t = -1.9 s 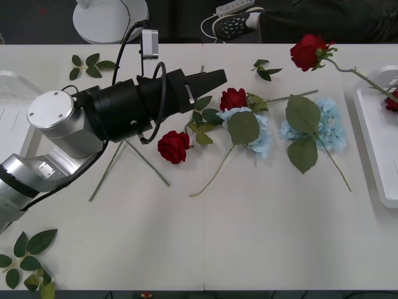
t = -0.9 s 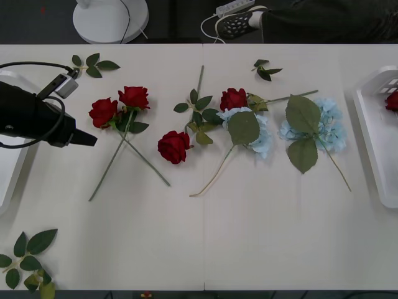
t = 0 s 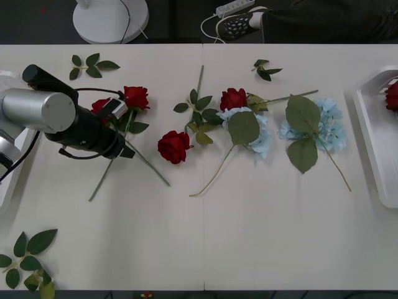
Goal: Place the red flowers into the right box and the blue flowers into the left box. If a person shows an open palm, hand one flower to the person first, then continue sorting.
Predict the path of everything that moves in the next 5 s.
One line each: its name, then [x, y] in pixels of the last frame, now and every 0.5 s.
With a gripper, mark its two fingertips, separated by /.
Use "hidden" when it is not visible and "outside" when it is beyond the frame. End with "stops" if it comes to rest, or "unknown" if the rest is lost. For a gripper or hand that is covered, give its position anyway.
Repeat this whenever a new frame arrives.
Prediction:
red rose: [394, 97] [385, 111] hidden hidden hidden [385, 111] [385, 111] [385, 111] [385, 111] hidden hidden
red rose: [126, 126] [126, 126] [127, 126] [129, 126] [123, 100] [149, 50] [205, 28] [249, 31] [257, 31] stops
left gripper: [133, 154]/[113, 145] [137, 158]/[113, 150] [132, 153]/[118, 148] [126, 147]/[123, 146] [116, 121]/[113, 120] [148, 88]/[144, 88] [218, 34]/[213, 36] [259, 36]/[255, 39] [267, 36]/[263, 39] stops
right gripper: outside outside outside [336, 132]/[372, 142] [309, 137]/[343, 148] [293, 148]/[325, 156] [304, 152]/[314, 154] [306, 154]/[313, 155] [297, 154]/[320, 160] [314, 145]/[339, 146] [338, 134]/[359, 128]

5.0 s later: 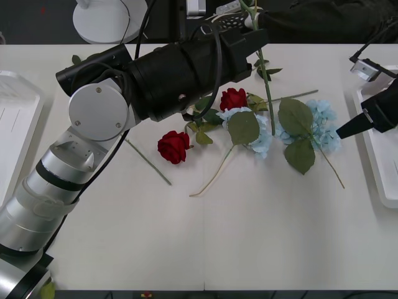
red rose: [257, 31] [257, 31] [257, 31] [257, 31] [257, 31] [257, 32] [256, 32] [255, 35] [289, 36] [348, 36] [395, 35]
left gripper: [267, 36]/[263, 39] [267, 36]/[263, 39] [267, 36]/[263, 39] [267, 36]/[263, 39] [268, 36]/[263, 39] [268, 36]/[263, 39] [277, 35]/[255, 44] [284, 34]/[250, 47] [252, 50]/[219, 65] [197, 76]/[167, 95] [152, 100]/[124, 121]
right gripper: [338, 134]/[359, 128] [348, 99]/[353, 105] [320, 95]/[325, 107] [286, 109]/[287, 124] [263, 118]/[262, 132] [257, 121]/[256, 128] [254, 121]/[253, 125] [257, 123]/[256, 127] outside outside outside

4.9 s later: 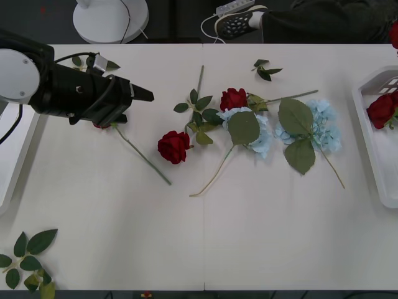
red rose: [395, 35] hidden hidden hidden [387, 102] stops
red rose: [120, 131] [120, 131] [120, 131] [120, 132] [121, 133] [124, 115] [152, 73] [210, 45] [263, 31] [276, 26] [277, 25]
left gripper: [153, 97]/[126, 119] [148, 112]/[119, 131] [143, 128]/[112, 144] [136, 142]/[111, 152] [126, 144]/[119, 147] [126, 129]/[122, 130] [159, 94]/[154, 95] [225, 64]/[220, 66] [280, 35]/[275, 39] [292, 24]/[286, 29] [293, 23]/[287, 28]
right gripper: outside outside outside outside outside [371, 131]/[397, 143] [340, 131]/[370, 147] [305, 136]/[336, 153] [293, 138]/[325, 155] [340, 130]/[363, 132] [379, 111]/[391, 118]

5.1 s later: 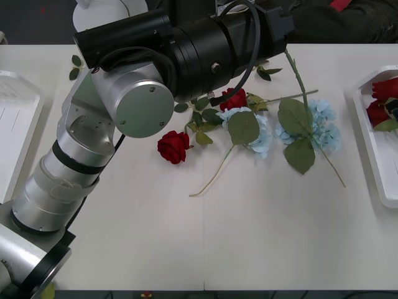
red rose: [277, 25] [277, 25] [277, 25] [276, 25] [275, 26] [272, 28] [292, 38] [352, 35] hidden hidden hidden
left gripper: [293, 23]/[287, 28] [293, 23]/[287, 28] [293, 23]/[287, 28] [293, 23]/[287, 28] [298, 20]/[284, 29] [312, 13]/[276, 33] [315, 11]/[270, 35] [286, 20]/[246, 42] [246, 38]/[215, 57] [218, 51]/[200, 80] [198, 57]/[194, 98]
right gripper: [386, 107]/[395, 116] [352, 109]/[362, 116] [304, 108]/[302, 113] [296, 114]/[294, 118] [291, 118]/[289, 122] [292, 119]/[290, 122] [320, 120]/[318, 123] outside outside outside outside

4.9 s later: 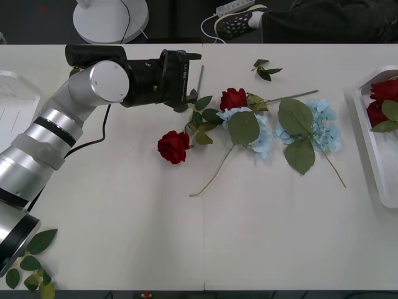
red rose: [185, 128] [185, 128] [185, 128] [185, 128] [184, 127] [182, 127] [182, 131] [165, 129] [169, 98] [179, 60] [220, 43]
red rose: [255, 100] [255, 100] [255, 100] [255, 100] [255, 100] [255, 100] [262, 107] [264, 109] stops
blue hydrangea with two leaves: [308, 135] [308, 135] [308, 135] [308, 135] [308, 135] [308, 135] [306, 135] [313, 131] [332, 96] [354, 53] [359, 51]
blue hydrangea with one leaf: [241, 138] [241, 138] [241, 138] [241, 138] [241, 138] [241, 138] [247, 146] [249, 149] stops
green leaf sprig: [199, 108] [199, 108] [199, 108] [199, 108] [199, 108] [200, 108] [211, 124] [195, 133] [190, 128] [188, 120] [188, 118]
left gripper: [201, 57]/[195, 98] [184, 57]/[190, 97] [171, 85]/[187, 113] [181, 115]/[195, 136] [182, 121]/[192, 136] [184, 128]/[189, 135] [182, 130]/[184, 134] [161, 130]/[162, 134] [166, 95]/[165, 98] [180, 50]/[176, 52] [228, 28]/[223, 32]
right gripper: outside outside outside [372, 116]/[397, 130] [333, 130]/[362, 142] [293, 144]/[327, 155] [295, 154]/[309, 158] [314, 155]/[319, 158] [330, 128]/[332, 131] [344, 94]/[345, 99] [349, 96]/[349, 101]

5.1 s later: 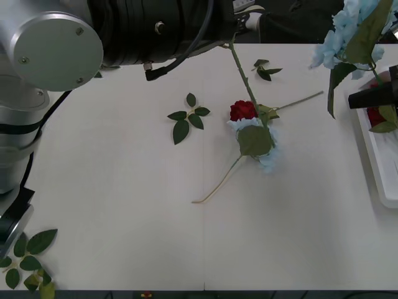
red rose: [230, 40] [267, 34] [274, 37] [277, 38] [278, 39] [278, 39] [278, 39] [278, 39] [277, 40] [284, 43] [292, 47]
blue hydrangea with two leaves: [359, 53] [357, 103] [343, 123] [334, 136] stops
left gripper: [239, 25]/[234, 29] [276, 19]/[271, 23] [285, 21]/[280, 25] [289, 22]/[283, 27] [290, 22]/[284, 27] [290, 22]/[284, 27] [290, 22]/[284, 27] [290, 22]/[284, 27] [290, 22]/[284, 27] [300, 20]/[280, 29] [313, 17]/[274, 31]
right gripper: [349, 98]/[349, 103] [354, 139]/[355, 143] [338, 149]/[339, 152] [334, 154]/[335, 157] [357, 113]/[351, 129] [351, 115]/[354, 134] [333, 128]/[337, 150] [307, 131]/[307, 153] [291, 137]/[290, 145] [296, 137]/[296, 141] [306, 135]/[306, 138]

